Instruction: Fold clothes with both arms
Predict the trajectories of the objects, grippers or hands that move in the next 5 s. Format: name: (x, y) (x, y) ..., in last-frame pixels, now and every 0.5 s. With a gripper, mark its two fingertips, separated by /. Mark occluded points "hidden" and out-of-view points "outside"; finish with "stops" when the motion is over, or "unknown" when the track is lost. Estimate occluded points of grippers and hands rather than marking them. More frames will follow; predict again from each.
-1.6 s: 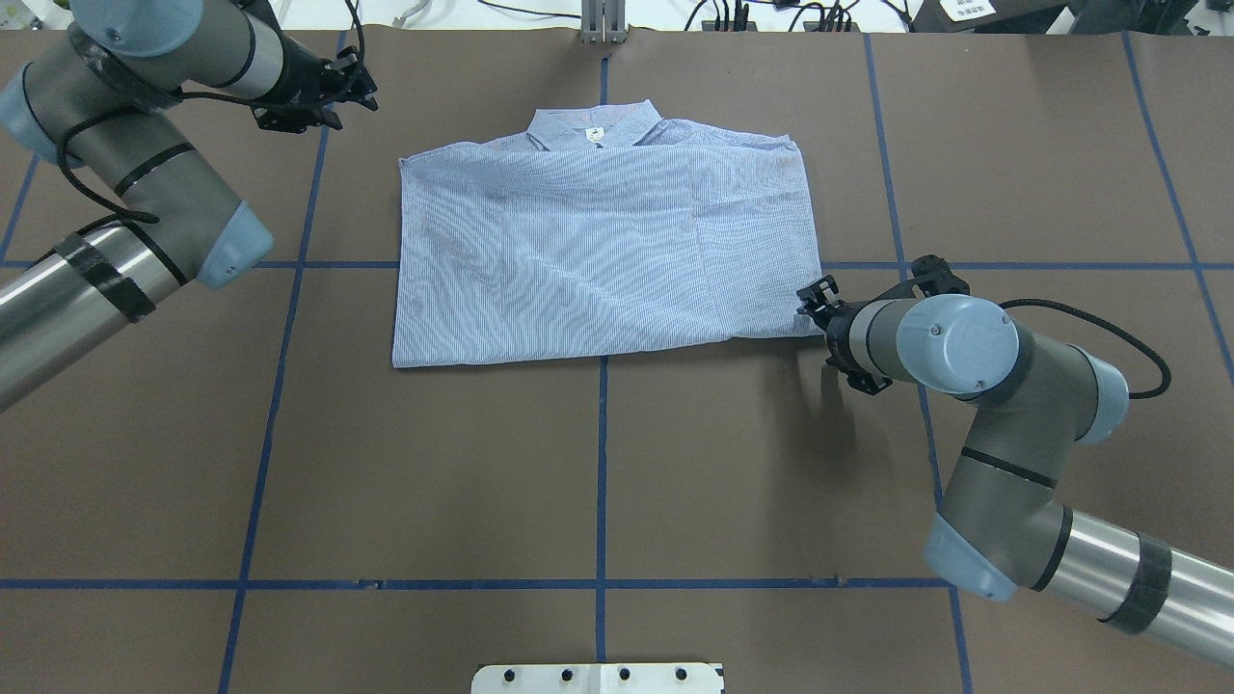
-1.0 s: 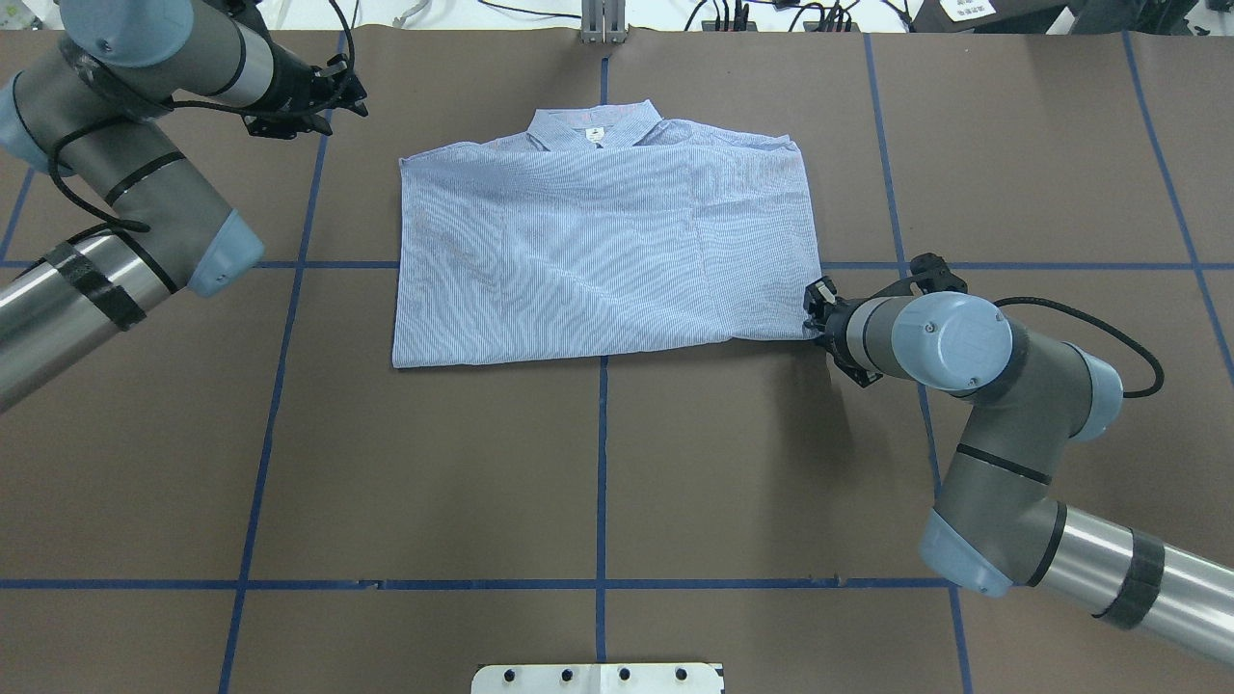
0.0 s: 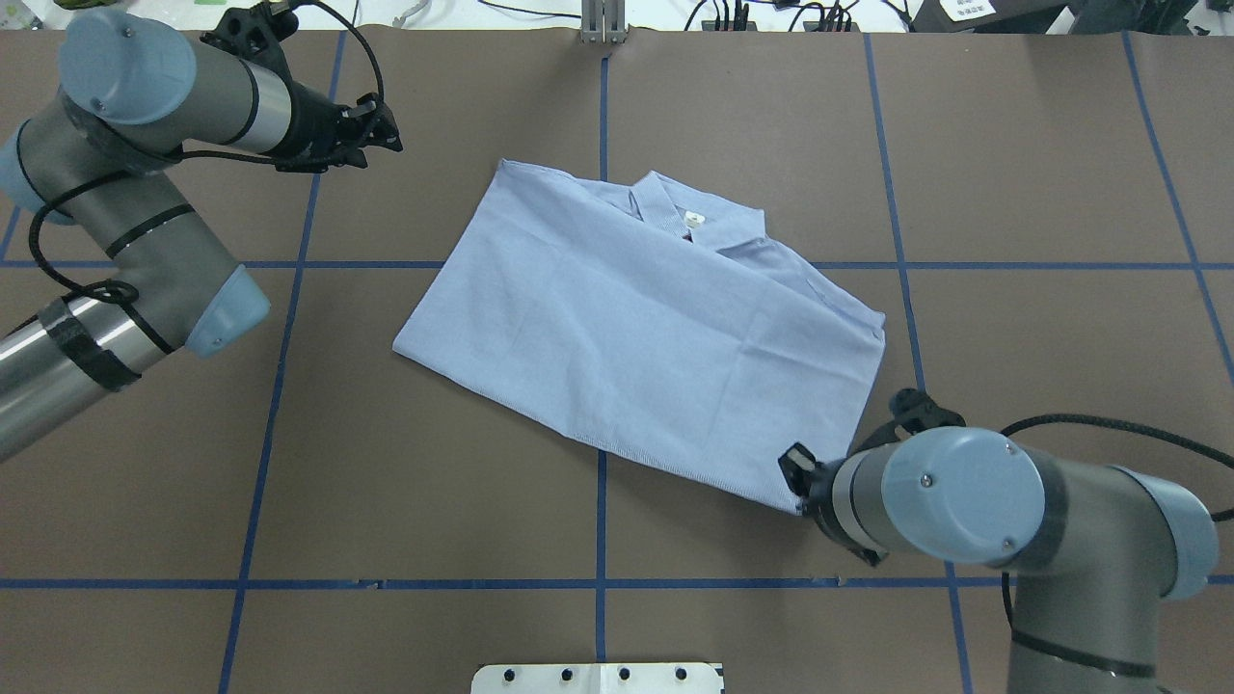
light blue striped shirt: (646, 335) (667, 384) (687, 433) (706, 476) (706, 476) (706, 476) (690, 463) (669, 444) (627, 392) (600, 357) (600, 357)
robot's left gripper: (367, 165)/(400, 150) (395, 289)/(443, 264) (406, 396)/(462, 356) (437, 450)/(480, 418) (455, 454)/(491, 427) (465, 450)/(491, 431) (466, 424)/(467, 424) (452, 321)/(452, 321) (469, 173)/(470, 172) (441, 162)/(480, 145) (390, 189)/(447, 164)
robot's right gripper: (807, 502)/(807, 503) outside (803, 568)/(848, 619) (771, 377)/(823, 454) (772, 367)/(823, 442) (773, 366)/(824, 441) (774, 366)/(824, 440) (774, 366)/(824, 440) (775, 358)/(824, 432) (742, 347)/(792, 418) (680, 433)/(732, 498)

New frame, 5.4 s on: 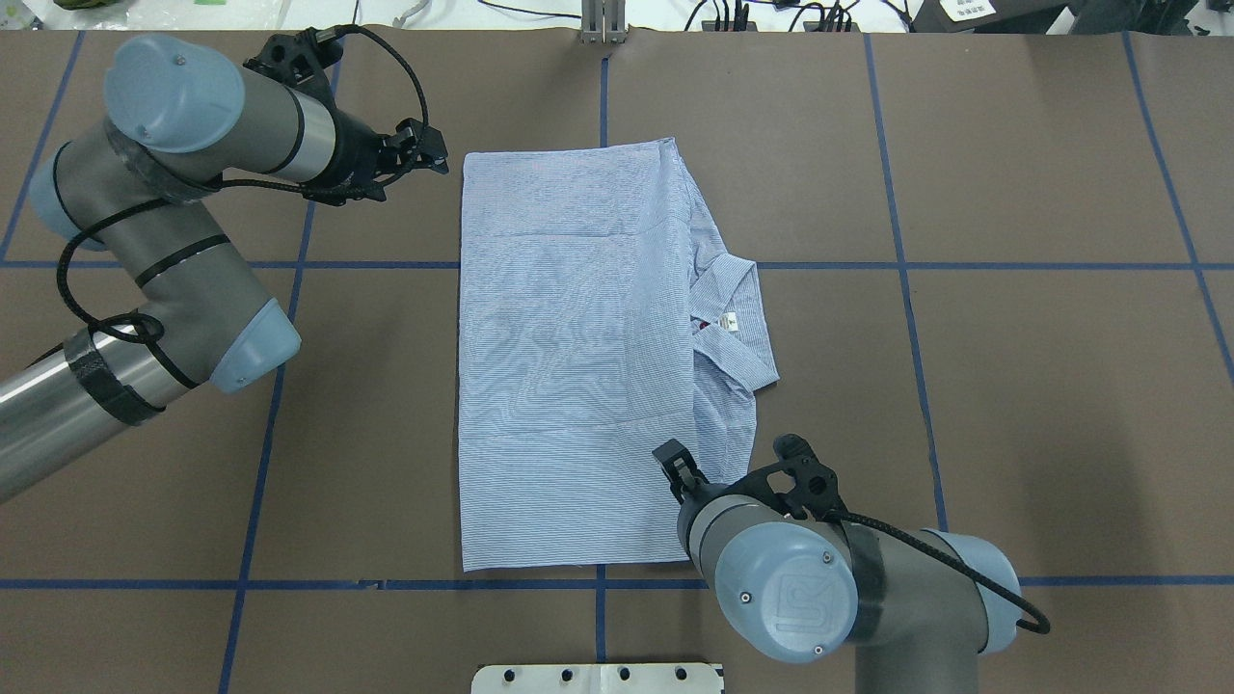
light blue striped shirt: (600, 357) (600, 357) (600, 357) (600, 357) (600, 357) (600, 357) (600, 357) (604, 366) (612, 387) stops
robot's left gripper: (386, 192)/(443, 167) (388, 192)/(445, 167) (390, 191)/(446, 164) (389, 189)/(446, 161) (390, 189)/(447, 160) (389, 190)/(447, 161) (389, 191)/(447, 161) (408, 237)/(466, 202) (429, 420)/(490, 375) (456, 557)/(509, 508) (465, 601)/(513, 557)
robot's right gripper: (671, 467)/(713, 534) (681, 497)/(722, 563) (688, 508)/(729, 571) (694, 508)/(725, 556) (694, 507)/(722, 552) (704, 521)/(714, 537) (710, 528)/(710, 529) (716, 538)/(717, 539) (724, 573)/(725, 574) stops

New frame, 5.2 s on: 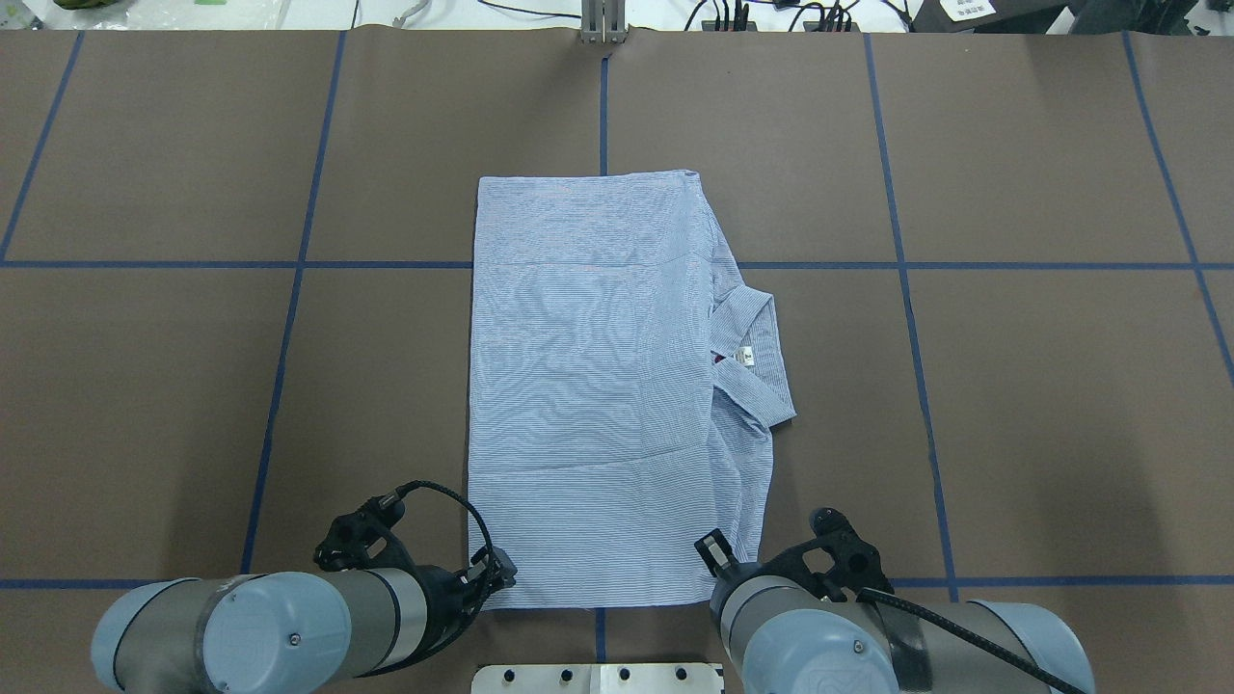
light blue striped shirt: (613, 393) (613, 393) (613, 393) (611, 401) (606, 389) (600, 358) (594, 327) (592, 305) (592, 293) stops
robot's left gripper: (467, 611)/(511, 573) (471, 619)/(506, 588) (493, 603)/(494, 602) (494, 605)/(495, 604) (484, 476)/(485, 475) (464, 322)/(465, 321) (453, 246)/(454, 245) (462, 200)/(463, 199) (461, 194)/(461, 193) (429, 181)/(462, 154) (353, 156)/(411, 128)
robot's right gripper: (728, 577)/(728, 578) (728, 578)/(728, 579) (728, 577)/(729, 579) (745, 574)/(746, 575) (751, 476)/(752, 477) (739, 352)/(739, 353) (710, 254)/(710, 255) (686, 196)/(687, 197) (679, 190)/(681, 193) (683, 132)/(716, 177) (771, 97)/(821, 146)

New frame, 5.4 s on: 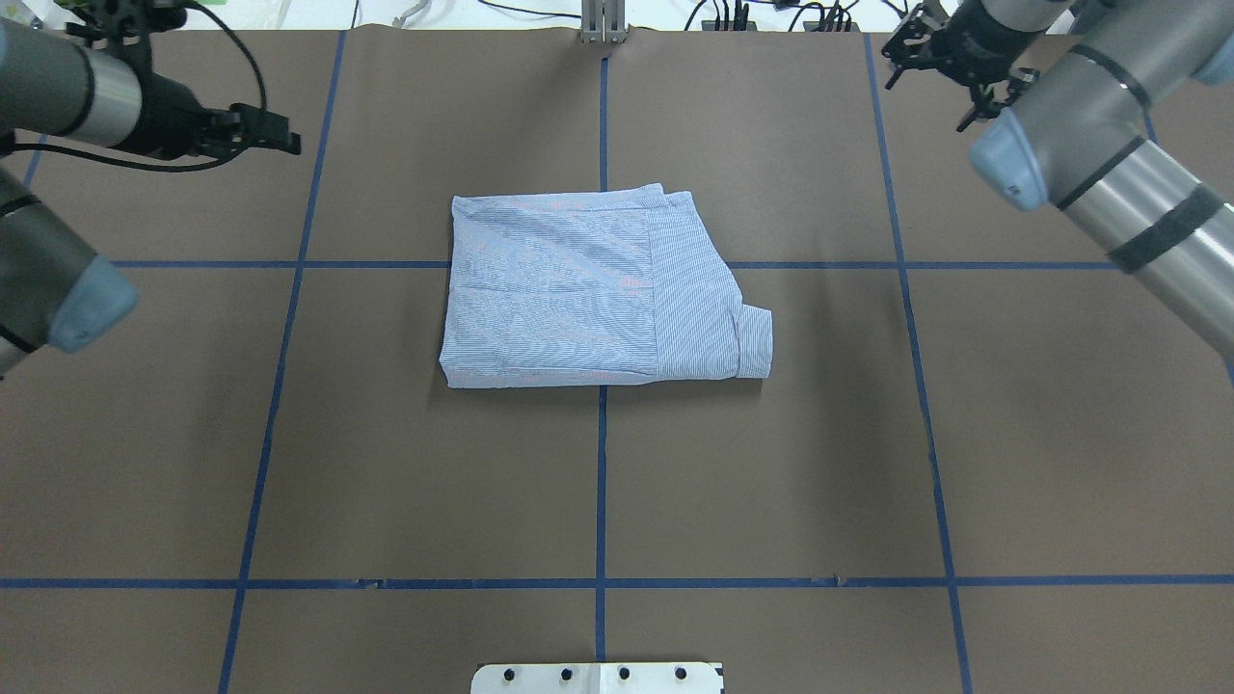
robot's left gripper: (228, 151)/(292, 147) outside/(26, 150) outside outside outside outside outside outside outside outside outside
robot's right gripper: (895, 90)/(960, 127) (1082, 124)/(1169, 137) outside outside outside outside outside outside outside outside outside

